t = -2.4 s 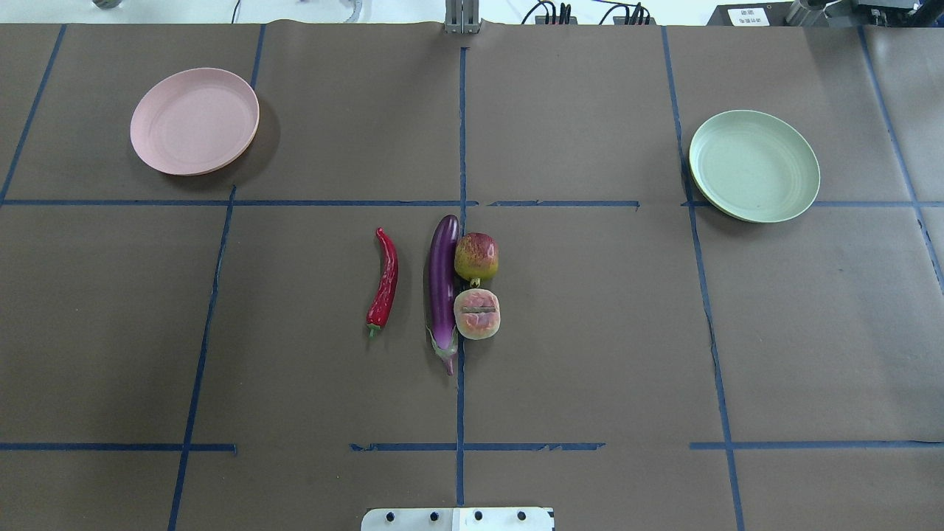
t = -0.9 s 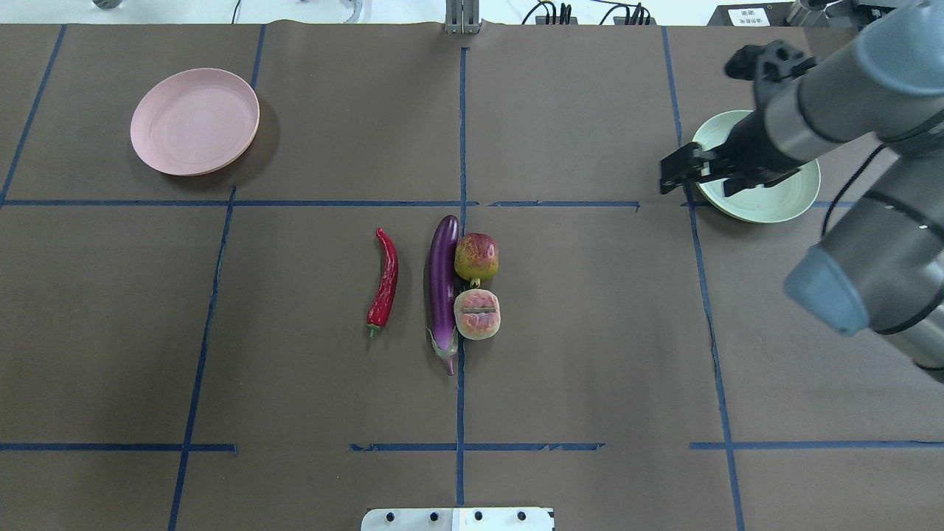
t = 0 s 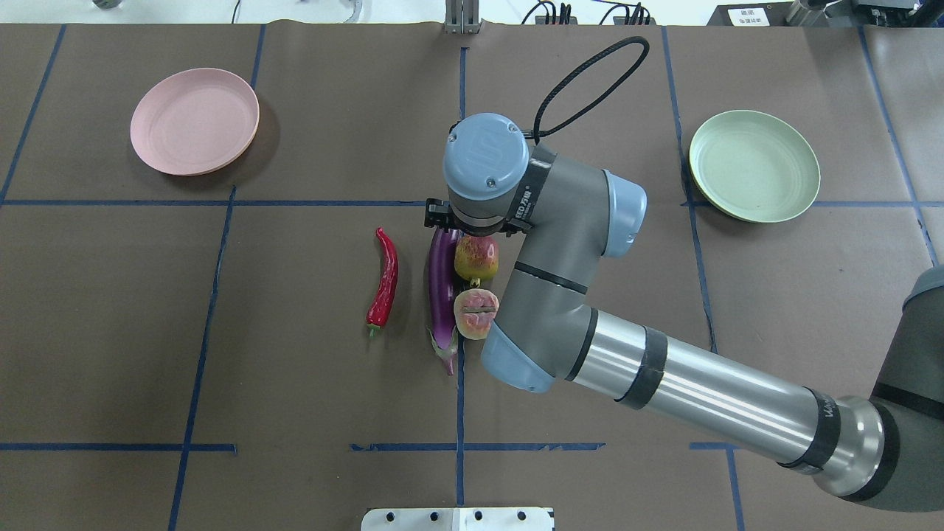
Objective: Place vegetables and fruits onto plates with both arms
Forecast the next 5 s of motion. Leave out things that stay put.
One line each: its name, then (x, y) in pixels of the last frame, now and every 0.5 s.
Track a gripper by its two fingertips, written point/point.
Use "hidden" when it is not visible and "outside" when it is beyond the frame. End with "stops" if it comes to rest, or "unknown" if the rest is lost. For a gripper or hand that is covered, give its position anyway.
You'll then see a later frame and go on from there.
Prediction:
red-green pomegranate: (476, 258) (476, 258) (476, 259) (476, 260) (508, 221) (598, 176) (732, 161) (762, 179) (758, 187) hidden (758, 187)
robot's right gripper: (450, 228)/(506, 231) (448, 243)/(501, 243) (451, 253)/(504, 252) (453, 254)/(503, 253) (468, 222)/(510, 223) (592, 148)/(635, 145) (737, 149)/(776, 141) (747, 166)/(788, 156) (715, 156)/(766, 148) (576, 204)/(631, 206) (473, 297)/(531, 302)

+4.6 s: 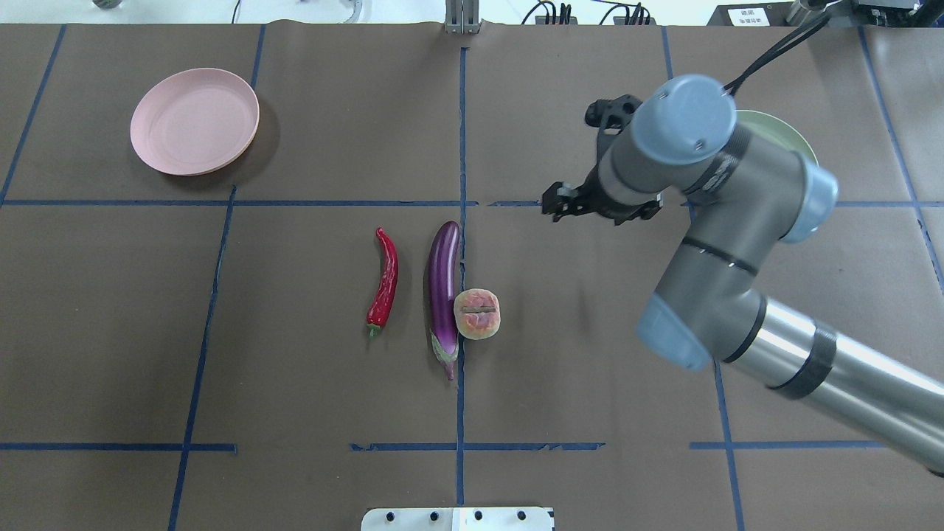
pale pink peach: (476, 313) (476, 313) hidden hidden hidden (497, 269) (617, 183) (708, 135) (750, 126) (764, 136) (770, 140)
robot's right gripper: (556, 218)/(612, 221) (467, 304)/(525, 310) (445, 318)/(502, 323) (453, 314)/(509, 318) (450, 313)/(498, 316) (469, 261)/(511, 264) (589, 178)/(631, 173) (697, 129)/(737, 119) (741, 140)/(779, 130) (765, 123)/(817, 115) (897, 98)/outside

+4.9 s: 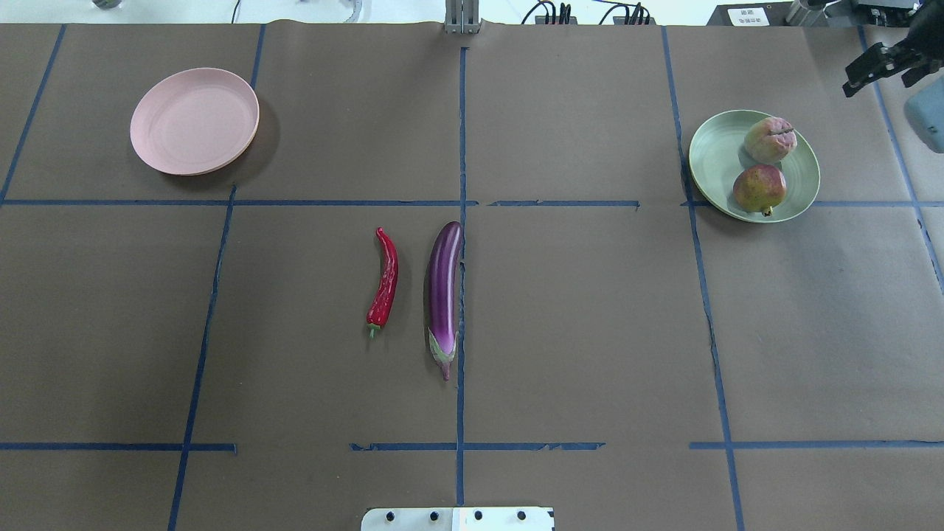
purple eggplant: (444, 298) (444, 298) (444, 298) (444, 298) (444, 298) (444, 298) (440, 298) (424, 250) (315, 164) (244, 139) (198, 128)
robot's left gripper: outside outside outside/(56, 155) (257, 246)/(317, 249) (407, 280)/(465, 276) (422, 292)/(473, 289) (422, 297)/(452, 295) (421, 257)/(437, 256) (281, 148)/(298, 148) (210, 131)/(225, 132) (198, 123)/(243, 124)
robot's right gripper: (852, 94)/(906, 85) outside outside outside outside outside outside outside outside stops

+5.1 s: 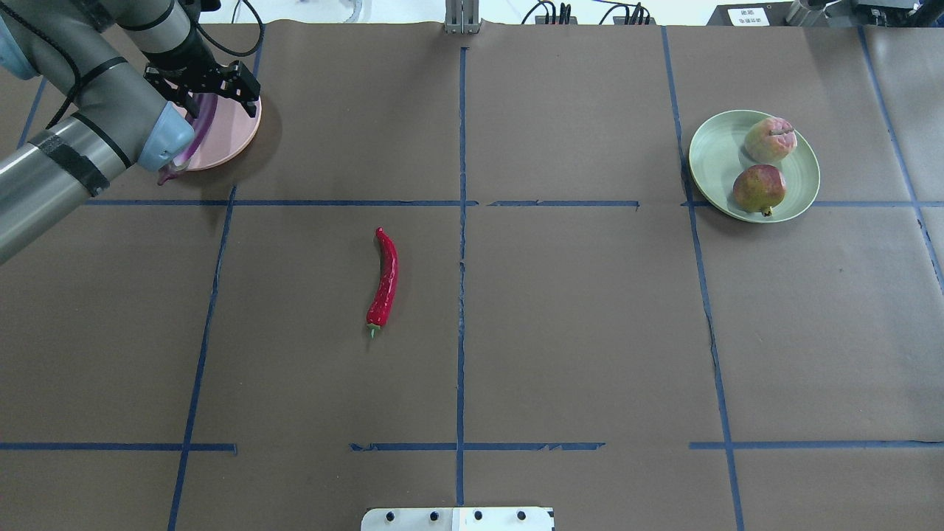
red chili pepper: (383, 283) (383, 283) (383, 283) (380, 276) (357, 223) (246, 120) (200, 106) (221, 119) stops
robot's left gripper: (203, 118)/(255, 118) (298, 190)/(353, 184) (359, 293)/(412, 292) (369, 300)/(407, 300) (351, 240)/(364, 238) (236, 134)/(250, 133) (185, 110)/(207, 112) (136, 92)/(190, 100) outside/(15, 98) outside outside

